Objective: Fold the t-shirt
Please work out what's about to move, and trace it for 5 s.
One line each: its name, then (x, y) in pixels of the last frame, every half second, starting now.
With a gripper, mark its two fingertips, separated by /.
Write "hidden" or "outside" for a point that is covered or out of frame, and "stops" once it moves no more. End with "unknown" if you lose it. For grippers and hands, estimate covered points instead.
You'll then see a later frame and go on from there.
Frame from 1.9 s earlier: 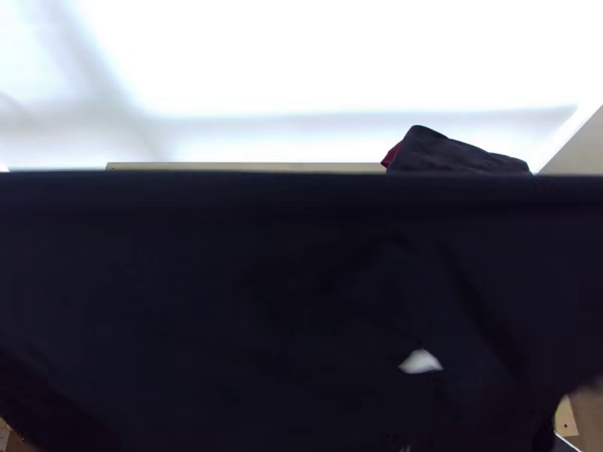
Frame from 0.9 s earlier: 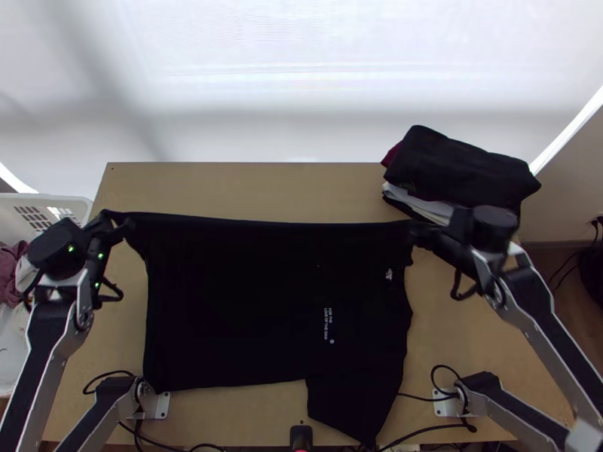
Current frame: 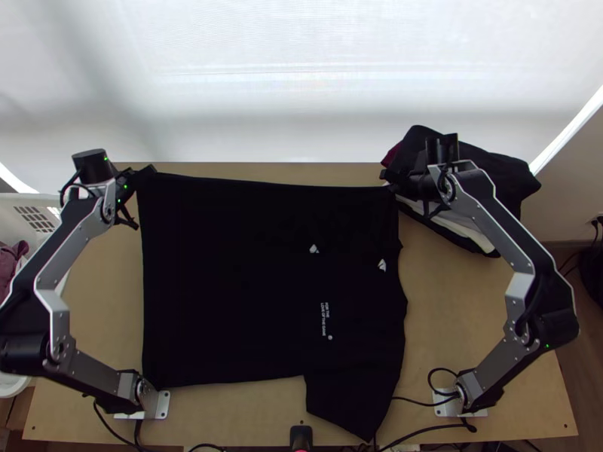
black t-shirt: (275, 289) (273, 275) (273, 279) (274, 287) (274, 295) stops
robot's left gripper: (118, 181)/(148, 164) (135, 165)/(140, 162) (131, 185)/(158, 168) (138, 203)/(143, 200) (149, 231)/(149, 231) (152, 247)/(152, 247) (134, 229)/(134, 229) (130, 231)/(130, 231) (132, 238)/(132, 238) (137, 255)/(137, 255) (139, 322)/(139, 322)
robot's right gripper: (391, 183)/(391, 183) (386, 171)/(386, 171) (387, 184)/(387, 184) (388, 211)/(388, 211) (390, 230)/(390, 230) (388, 244)/(388, 244) (404, 258)/(404, 258) (406, 345)/(406, 345) (393, 353)/(393, 353) (388, 355)/(388, 355) (385, 354)/(385, 354)

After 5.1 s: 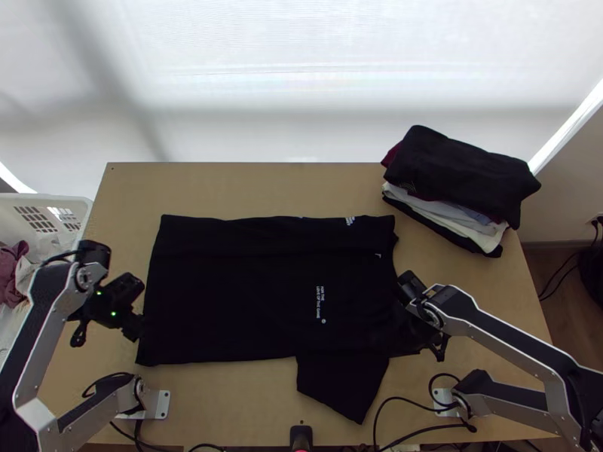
black t-shirt: (274, 297) (274, 297) (274, 294) (274, 291) (274, 286) (274, 272) (273, 258) (273, 248) stops
robot's left gripper: (142, 329)/(142, 329) (139, 356)/(139, 356) (150, 358)/(150, 358) (138, 350)/(138, 350) (131, 303)/(160, 315) (130, 260)/(161, 267) (137, 219)/(169, 223) (144, 207)/(174, 206) (158, 203)/(158, 203) (133, 197)/(133, 197) (138, 218)/(138, 218)
robot's right gripper: (385, 353)/(385, 353) (385, 353)/(385, 353) (384, 353)/(384, 353) (393, 348)/(393, 348) (388, 321)/(388, 321) (386, 278)/(386, 278) (381, 230)/(381, 230) (376, 214)/(376, 214) (378, 206)/(378, 206) (390, 179)/(390, 179) (399, 177)/(399, 177)

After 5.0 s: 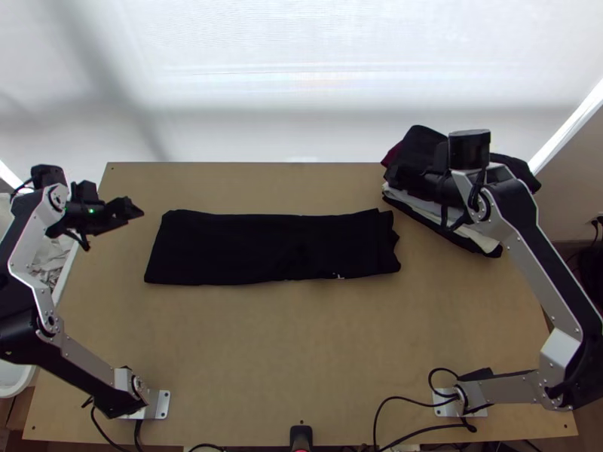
black t-shirt: (273, 248) (273, 248) (270, 248) (262, 248) (254, 249) (220, 248) (241, 242) (264, 240) (274, 241) (284, 242) (284, 242)
robot's left gripper: (138, 218)/(138, 218) (154, 243)/(154, 243) (161, 243)/(161, 243) (183, 241)/(183, 241) (171, 245)/(171, 245) (121, 242)/(121, 242) (190, 204)/(190, 204) (248, 205)/(248, 205) (289, 210)/(289, 210) (324, 209)/(324, 209) (312, 186)/(312, 186)
robot's right gripper: (399, 177)/(399, 177) (398, 186)/(398, 186) (397, 188)/(397, 188) (397, 189)/(397, 189) (398, 189)/(398, 189) (398, 189)/(398, 189) (398, 190)/(398, 190) (399, 191)/(399, 191) (407, 189)/(407, 189) (410, 195)/(410, 195) (365, 222)/(365, 222)

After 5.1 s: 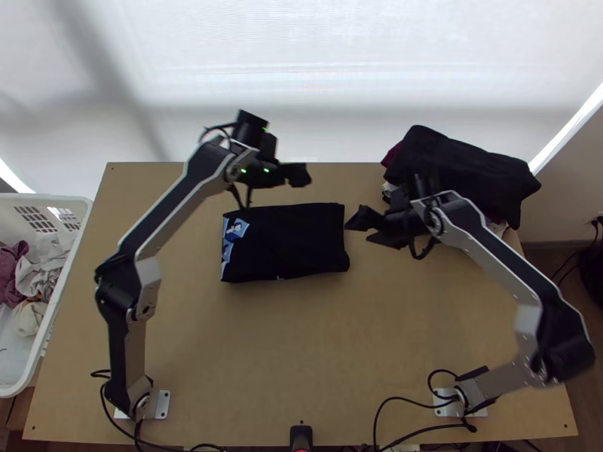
black t-shirt: (284, 242) (284, 242) (284, 242) (276, 244) (284, 228) (330, 179) (399, 118) (430, 113) (448, 124) (458, 143) (468, 158)
robot's left gripper: (300, 181)/(300, 181) (258, 147)/(258, 147) (229, 139)/(229, 139) (180, 132)/(180, 132) (159, 129)/(159, 129) (149, 127)/(149, 127) (143, 134)/(143, 134) (142, 135)/(142, 135) (144, 135)/(144, 135) stops
robot's right gripper: (355, 230)/(355, 230) (337, 231)/(337, 231) (331, 228)/(331, 228) (297, 234)/(297, 234) (291, 230)/(291, 230) (324, 153)/(324, 153) (402, 77)/(402, 77) (433, 82)/(433, 82) (460, 95)/(460, 95) (480, 126)/(480, 126) (537, 159)/(537, 159)

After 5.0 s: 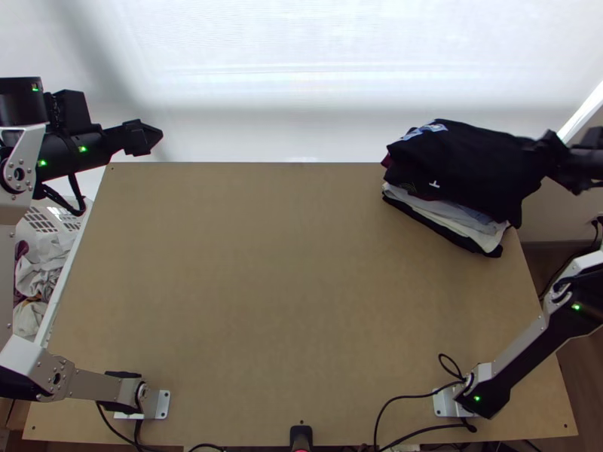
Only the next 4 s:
robot's left gripper: (147, 134)/(147, 134) (143, 131)/(143, 131) (95, 111)/(95, 111) (64, 99)/(64, 99) (47, 103)/(47, 103) (53, 165)/(53, 165) (78, 237)/(78, 237) (97, 264)/(97, 264) (112, 279)/(112, 279)
robot's right gripper: (537, 159)/(537, 159) (589, 116)/(589, 116) (518, 142)/(518, 142) (526, 154)/(526, 154) (597, 63)/(597, 63) (579, 125)/(579, 125) (486, 228)/(486, 228) (462, 261)/(462, 261) (447, 277)/(447, 277)

